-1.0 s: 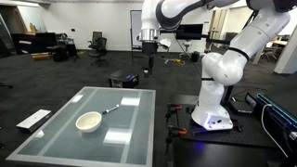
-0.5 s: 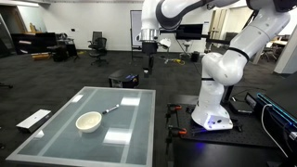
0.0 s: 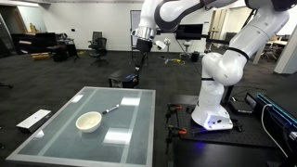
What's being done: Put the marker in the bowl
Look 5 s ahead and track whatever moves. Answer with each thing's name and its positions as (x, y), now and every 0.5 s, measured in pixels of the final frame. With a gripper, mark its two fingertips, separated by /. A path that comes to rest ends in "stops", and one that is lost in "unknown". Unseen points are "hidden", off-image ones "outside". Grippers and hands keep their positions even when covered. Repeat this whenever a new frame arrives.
gripper: (139, 71)/(136, 74) (130, 73)/(131, 80) (124, 82)/(129, 90) (123, 89)/(128, 96) (123, 89)/(128, 96) (118, 90)/(124, 97) (113, 95)/(120, 101) (113, 99)/(120, 105) (111, 102)/(119, 107) (109, 104)/(116, 109) (111, 108)/(113, 109)

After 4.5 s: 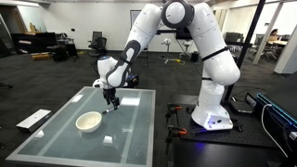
white marker with black cap: (111, 109) (110, 107) (109, 105) (106, 102) (98, 98) (94, 103) (92, 111) (91, 116) (91, 120) (87, 124) (87, 125)
gripper: (109, 104)/(116, 109) (111, 108)/(113, 109) (111, 107)/(113, 109) (108, 99)/(109, 100) (100, 95)/(101, 96) (92, 101)/(93, 103) (91, 109)/(93, 111) (94, 115)/(96, 116) (92, 118)/(94, 119) (87, 118)/(91, 120) (83, 116)/(92, 121)

